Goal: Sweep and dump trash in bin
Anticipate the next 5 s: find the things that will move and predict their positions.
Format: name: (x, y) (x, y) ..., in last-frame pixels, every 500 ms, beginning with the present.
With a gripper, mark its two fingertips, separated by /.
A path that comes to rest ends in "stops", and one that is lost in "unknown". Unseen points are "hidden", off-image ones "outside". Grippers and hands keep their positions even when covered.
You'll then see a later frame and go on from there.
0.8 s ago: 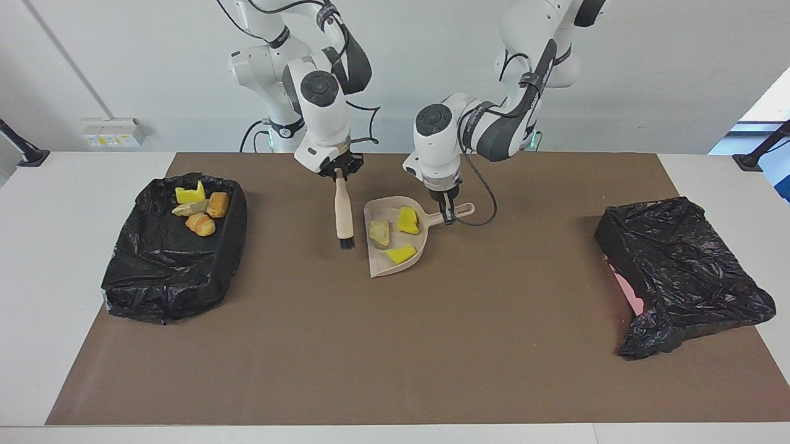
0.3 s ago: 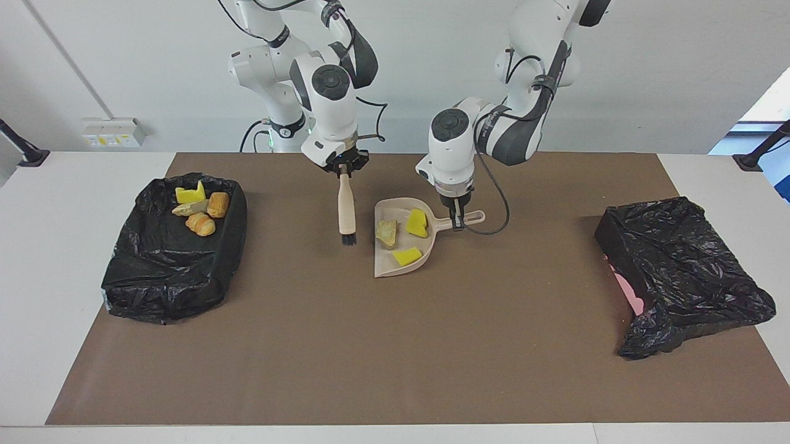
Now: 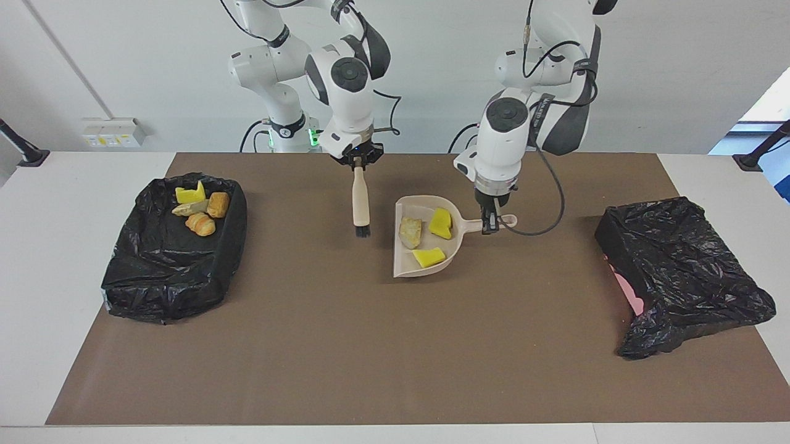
beige dustpan: (434, 234) (507, 233) (597, 235) (684, 232) (723, 230) (734, 224) (731, 221) (712, 227) (643, 256) (510, 292) (444, 290)
beige hand brush with black bristles: (360, 200) (386, 186) (391, 181) stops
small croissant: (410, 232) (485, 231) (573, 233) (658, 232) (682, 237) (654, 260) (654, 260) (654, 260) hidden (654, 260) (654, 260)
yellow and green sponge piece: (441, 223) (513, 217) (597, 216) (674, 212) (698, 216) (692, 221) (658, 227) (654, 227) hidden (654, 227) (654, 227)
yellow sponge piece: (428, 257) (510, 254) (603, 254) (692, 248) (719, 248) (680, 263) (680, 263) (680, 263) hidden (680, 263) (680, 263)
robot's left gripper: (487, 223)/(488, 233) (565, 211)/(570, 221) (647, 203)/(656, 212) (738, 181)/(751, 188) (784, 177)/outside outside outside (735, 189)/(748, 196) (617, 216)/(630, 221) (512, 237)/(524, 240) (435, 232)/(446, 233)
robot's right gripper: (354, 170)/(362, 169) (380, 158)/(388, 158) (389, 159)/(397, 159) (383, 158)/(391, 158) (382, 158)/(394, 158) (377, 161)/(408, 159) (365, 167)/(398, 166) (294, 162)/(331, 162) (262, 162)/(301, 166) (213, 161)/(254, 168) (155, 167)/(198, 172)

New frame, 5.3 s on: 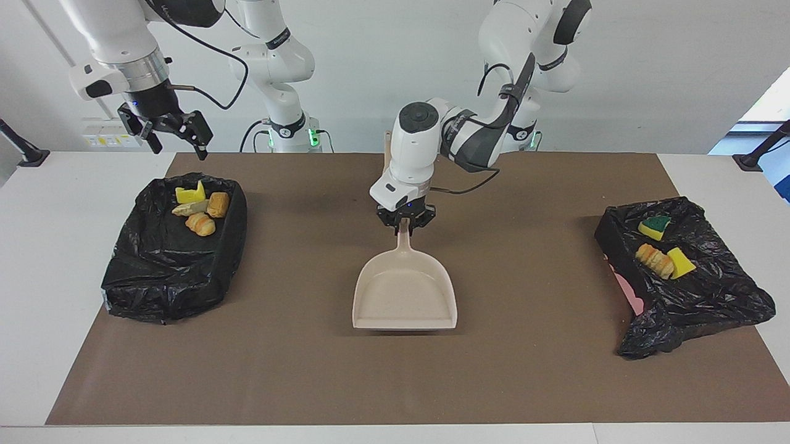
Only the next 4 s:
beige dustpan: (404, 287) (386, 294) stops
robot's left gripper: (397, 234)/(409, 234) (379, 243)/(390, 243) (382, 248)/(400, 247) (411, 226)/(446, 225) (485, 197)/(524, 199) (566, 145)/(612, 149) (584, 136)/(631, 142) stops
robot's right gripper: (159, 153)/(202, 159) (175, 122)/(215, 129) (175, 124)/(215, 131) (171, 130)/(214, 134) stops

